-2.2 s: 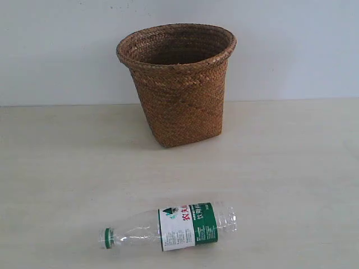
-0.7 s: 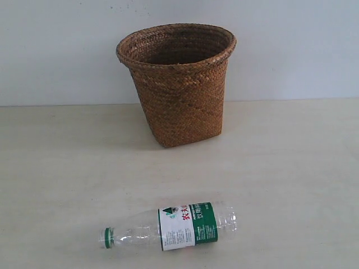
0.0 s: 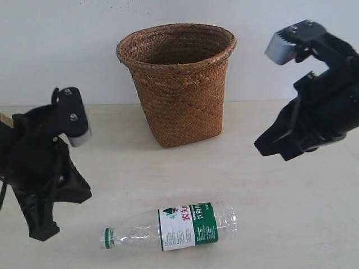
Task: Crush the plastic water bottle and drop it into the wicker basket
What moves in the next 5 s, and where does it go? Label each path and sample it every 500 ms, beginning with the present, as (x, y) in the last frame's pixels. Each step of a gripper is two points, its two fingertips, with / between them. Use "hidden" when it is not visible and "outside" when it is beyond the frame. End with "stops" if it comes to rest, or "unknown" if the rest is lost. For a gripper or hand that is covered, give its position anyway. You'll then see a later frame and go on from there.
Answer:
clear plastic water bottle with green and white label: (172, 228) (172, 228) (172, 228) (172, 228) (172, 233) (172, 231) (172, 232) (171, 235) (172, 238) (173, 235) (173, 233)
robot's left gripper: (84, 190)/(84, 193) (111, 206)/(105, 254) (114, 216)/(106, 260) (115, 224)/(110, 253) (113, 232)/(109, 252) (113, 232)/(109, 253) stops
robot's right gripper: (262, 148)/(262, 147) (228, 167)/(228, 166) (226, 165)/(226, 165) (226, 164)/(226, 164) (208, 165)/(208, 165) (168, 198)/(168, 198) (171, 213)/(171, 213) (171, 232)/(171, 232) (180, 241)/(180, 241) (180, 231)/(180, 231) (161, 207)/(161, 207)

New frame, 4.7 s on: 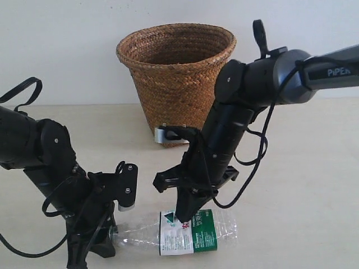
robot's left gripper: (113, 235)/(110, 255) (113, 235)/(109, 255) (111, 235)/(108, 256) (110, 236)/(106, 256) (111, 235)/(108, 255) (111, 235)/(108, 255) (111, 235)/(107, 255) (112, 234)/(109, 255) (112, 234)/(109, 255) (112, 233)/(109, 254) (113, 227)/(109, 247)
robot's right gripper: (179, 217)/(179, 217) (155, 215)/(155, 215) (152, 233)/(152, 233) (144, 232)/(144, 232) (166, 208)/(166, 208) (148, 217)/(148, 217) (156, 229)/(156, 229) (162, 235)/(162, 235) (164, 229)/(164, 229) (178, 191)/(178, 191) (263, 166)/(263, 166)

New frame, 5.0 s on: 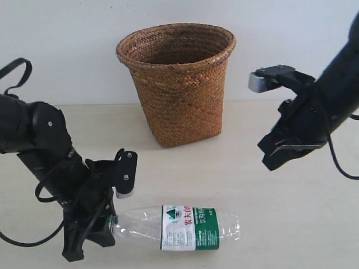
clear plastic water bottle with green and white label: (174, 228) (178, 192) (173, 9) hidden hidden hidden hidden hidden hidden hidden hidden
robot's left gripper: (113, 227)/(109, 247) (113, 189)/(109, 211) (124, 29)/(132, 47) (130, 9)/(140, 29) (73, 91)/(75, 93) (18, 115)/(20, 116) outside outside outside outside outside
robot's right gripper: (263, 166)/(263, 166) (291, 171)/(291, 171) (292, 187)/(292, 187) (294, 184)/(294, 184) (305, 175)/(305, 175) (358, 164)/outside outside outside stops

